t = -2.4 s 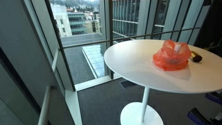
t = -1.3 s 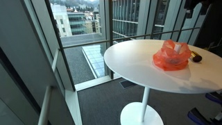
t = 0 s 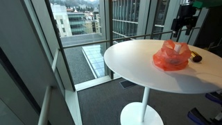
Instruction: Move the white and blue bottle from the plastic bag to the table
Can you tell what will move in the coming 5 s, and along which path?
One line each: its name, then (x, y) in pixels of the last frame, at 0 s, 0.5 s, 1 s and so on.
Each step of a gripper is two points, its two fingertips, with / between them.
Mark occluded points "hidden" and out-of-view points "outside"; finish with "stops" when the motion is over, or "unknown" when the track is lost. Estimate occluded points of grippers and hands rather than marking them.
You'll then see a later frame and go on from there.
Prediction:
gripper: (187, 35)/(176, 37) (182, 40)/(171, 42) (180, 45)/(169, 47) (180, 46)/(169, 48) (179, 47)/(169, 49) (179, 47)/(169, 49) (179, 47)/(169, 49) (178, 46)/(167, 48) stops

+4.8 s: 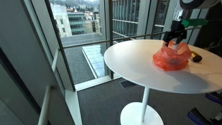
white and blue bottle: (174, 53) (174, 53) (174, 53) (175, 53) (175, 53) (175, 53) (175, 53) (175, 53) (175, 49) (175, 46) (176, 41)
gripper: (177, 46)/(166, 47) (177, 47)/(166, 48) (177, 45)/(167, 47) (177, 43)/(166, 44) (177, 43)/(167, 44) (179, 44)/(169, 45) (179, 46)/(169, 47) (179, 49)/(169, 50) (176, 50)/(172, 51) (176, 47)/(172, 47) (179, 38)/(175, 39)

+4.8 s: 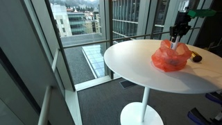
white and blue bottle: (174, 44) (178, 35) (184, 30) (185, 36) (186, 43) (187, 48) (188, 51) stops
gripper: (178, 42)/(173, 43) (183, 33)/(178, 33) (189, 28)/(184, 28) (190, 33)/(186, 33) (190, 40)/(186, 41) (192, 45)/(187, 45) (193, 48)/(187, 48) (197, 44)/(184, 44) (195, 39)/(182, 40) (190, 35)/(178, 36) (195, 28)/(184, 30)

